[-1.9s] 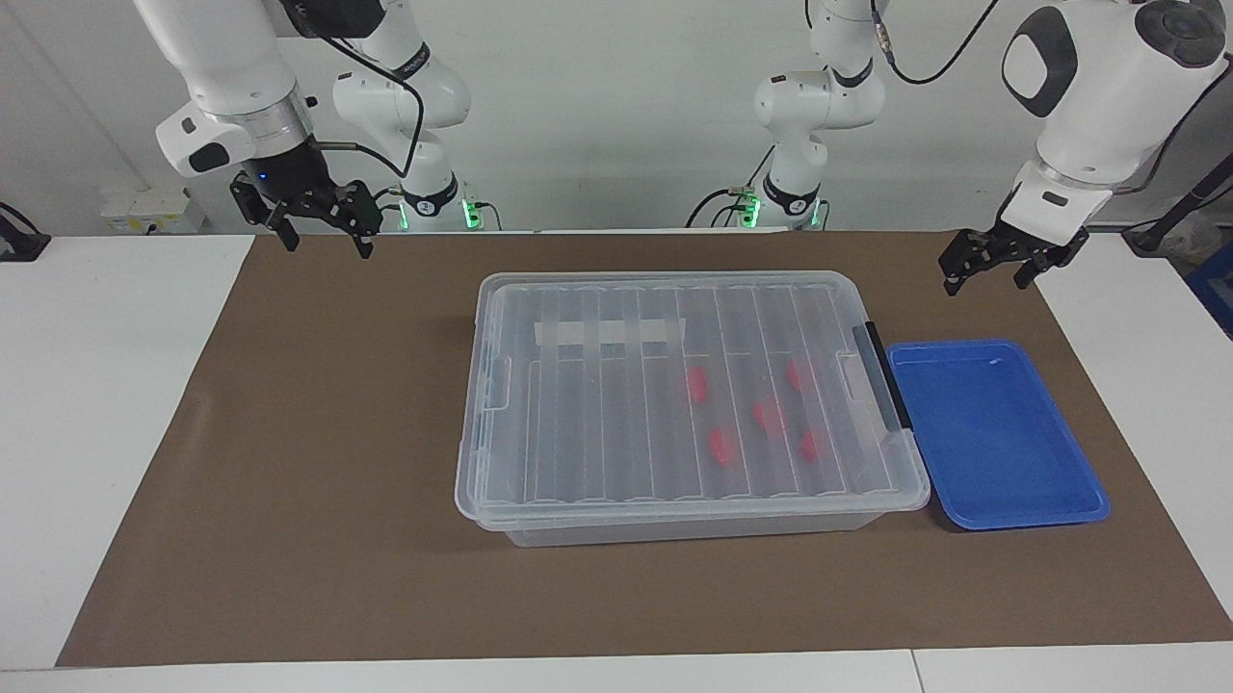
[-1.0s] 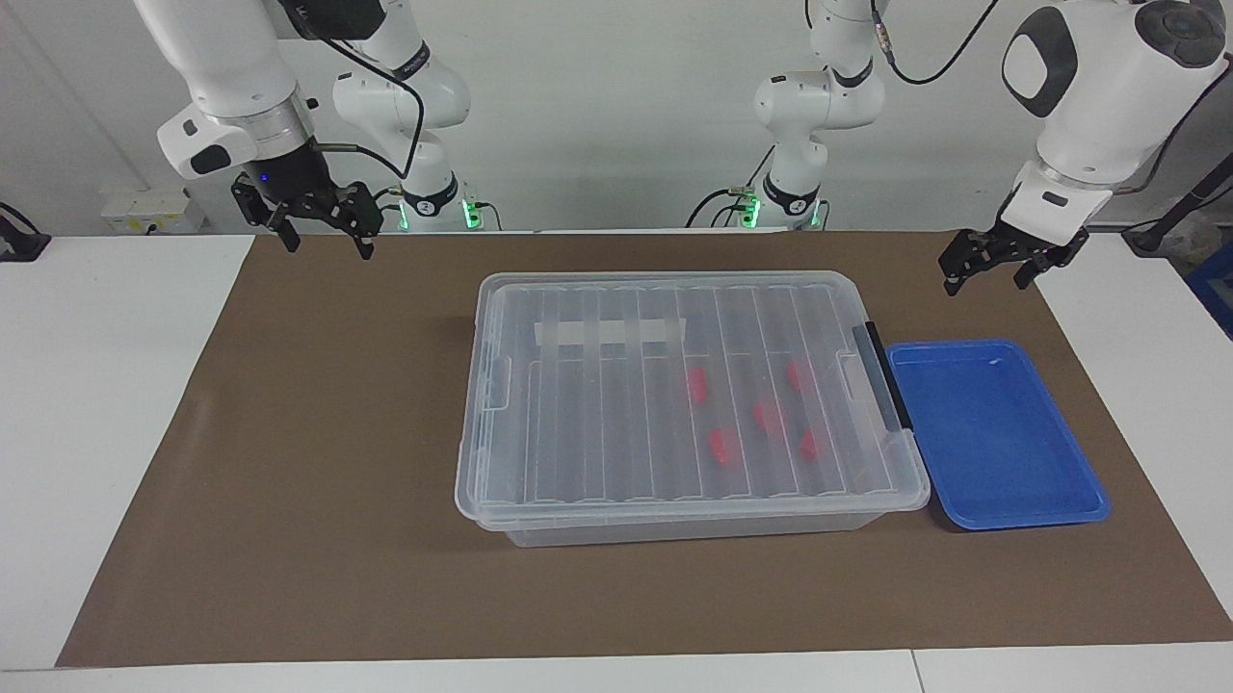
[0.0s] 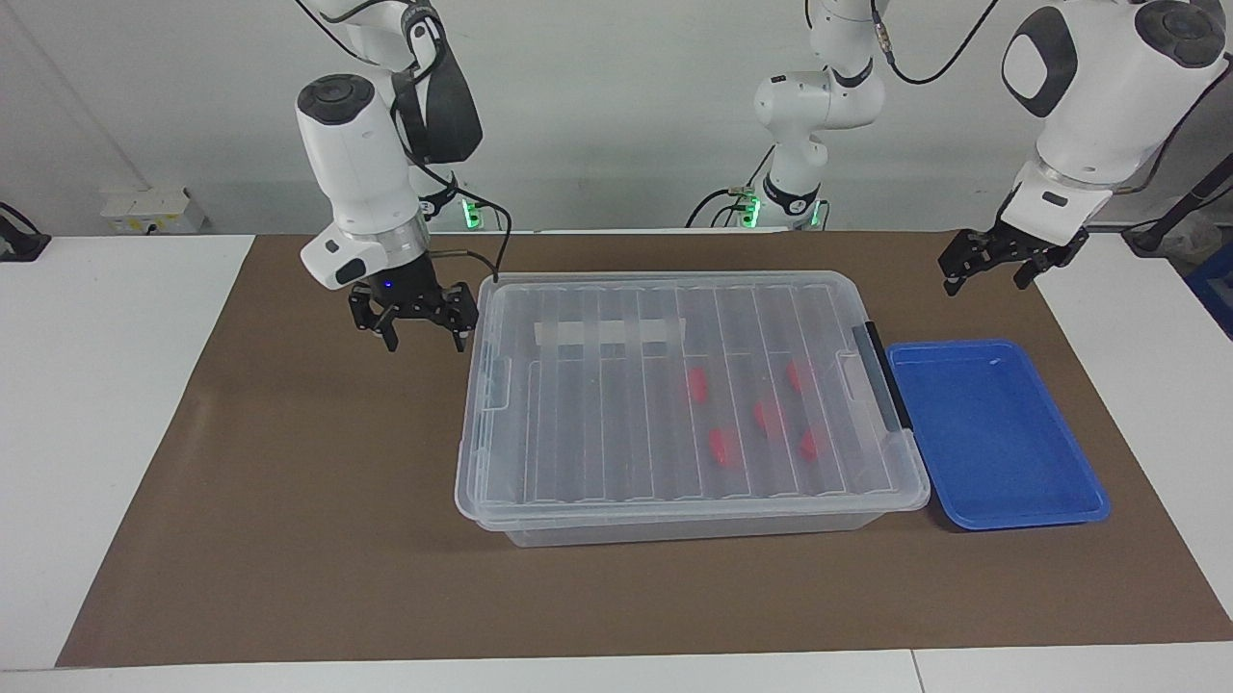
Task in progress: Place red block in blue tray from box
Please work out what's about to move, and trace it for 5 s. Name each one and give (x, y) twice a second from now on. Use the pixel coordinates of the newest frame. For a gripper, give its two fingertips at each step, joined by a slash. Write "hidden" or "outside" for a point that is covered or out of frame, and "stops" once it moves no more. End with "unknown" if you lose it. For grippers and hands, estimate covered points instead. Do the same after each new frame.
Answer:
clear plastic box lid: (682, 391) (682, 391) (677, 391) (622, 392) (566, 394) (531, 396) (511, 397) stops
robot's left gripper: (955, 289)/(1020, 282) (955, 289)/(1020, 282) (955, 289)/(1020, 282) (955, 289)/(1020, 282) (949, 286)/(1013, 278) (839, 320)/(891, 299) (788, 374)/(835, 356) (741, 408)/(788, 391) (746, 421)/(792, 404) (753, 429)/(799, 412) (755, 431)/(790, 418)
robot's right gripper: (396, 346)/(458, 347) (431, 363)/(491, 365) (420, 358)/(481, 360) (371, 358)/(434, 350) (315, 368)/(378, 351) (279, 376)/(343, 356) (261, 375)/(326, 355) (264, 363)/(331, 347) (313, 323)/(381, 321) (312, 272)/(383, 274) (309, 267)/(379, 270)

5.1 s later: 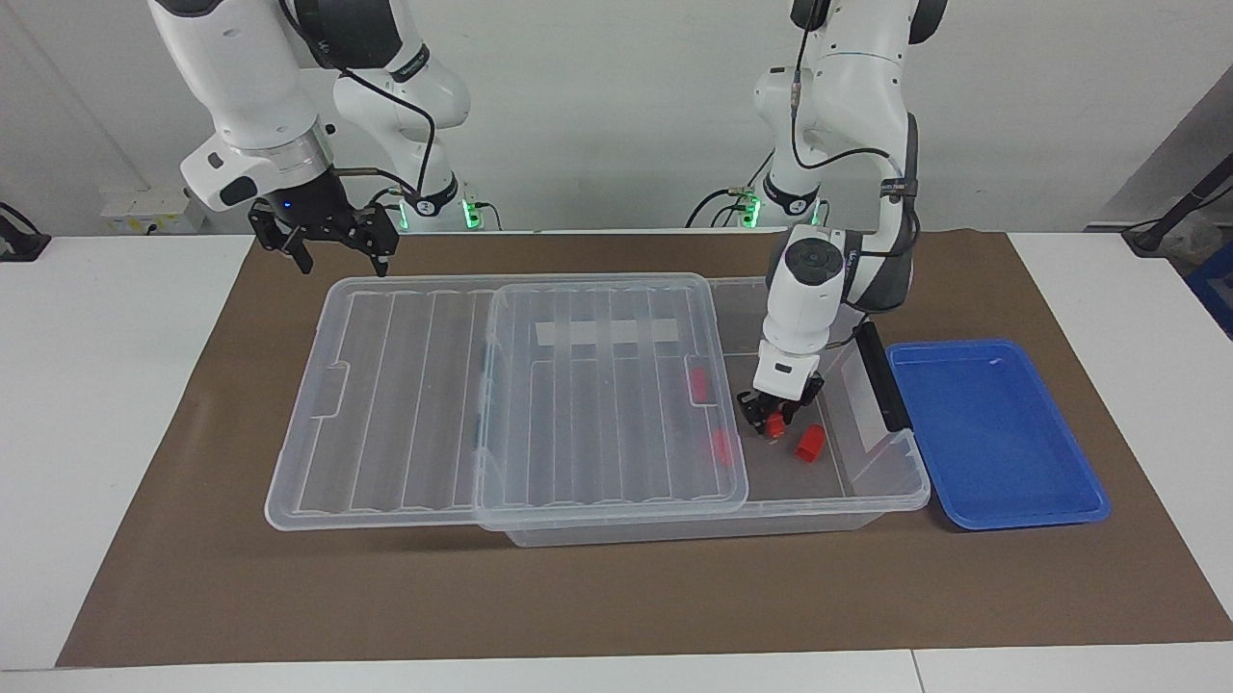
clear plastic box lid: (511, 397) (511, 397) (511, 397) (511, 397) (511, 397) (511, 397) (511, 397) (513, 397) (543, 397) (602, 393) (653, 393)
red block: (773, 420) (778, 415) (821, 370) (916, 330) (1021, 348) (1001, 384) (987, 416) (980, 420) stops
robot's left gripper: (759, 431)/(786, 421) (767, 425)/(783, 418) (804, 375)/(823, 368) (921, 325)/(943, 321) (1010, 356)/(1033, 356) (993, 399)/(1015, 400) (976, 425)/(996, 426) (970, 427)/(990, 428) (965, 428)/(984, 429) (965, 429)/(985, 429) (957, 428)/(994, 428)
robot's right gripper: (311, 268)/(380, 271) (308, 269)/(378, 273) (307, 269)/(377, 273) (307, 269)/(377, 273) (305, 269)/(375, 273) (298, 297)/(338, 300) (270, 356)/(271, 356) (269, 388)/(270, 388) (320, 390)/(321, 390) (388, 383)/(389, 383) (440, 373)/(440, 373)

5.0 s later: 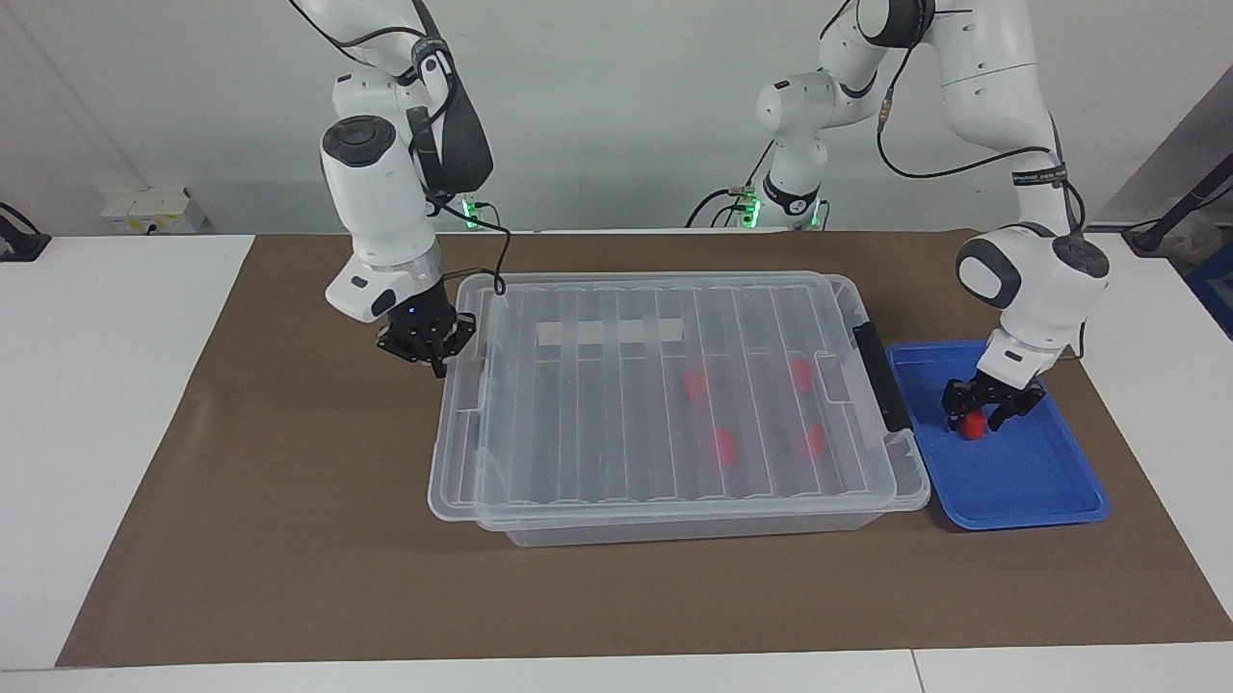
clear plastic box lid: (657, 393) (671, 391) (680, 391) stops
robot's left gripper: (958, 427)/(995, 427) (978, 374)/(1034, 379) (935, 300)/(999, 305) (907, 277)/(972, 282) (891, 287)/(954, 293) (889, 269)/(953, 276) (888, 265)/(952, 272) (889, 265)/(952, 272) (897, 265)/(961, 271) stops
robot's right gripper: (441, 373)/(442, 373) (459, 368)/(459, 368) (462, 367)/(463, 367) (463, 367)/(464, 367) (432, 366)/(433, 366) (353, 322)/(395, 322) (312, 278)/(383, 282) (312, 277)/(382, 280) (309, 274)/(380, 278) (301, 267)/(370, 273) (302, 262)/(370, 268)

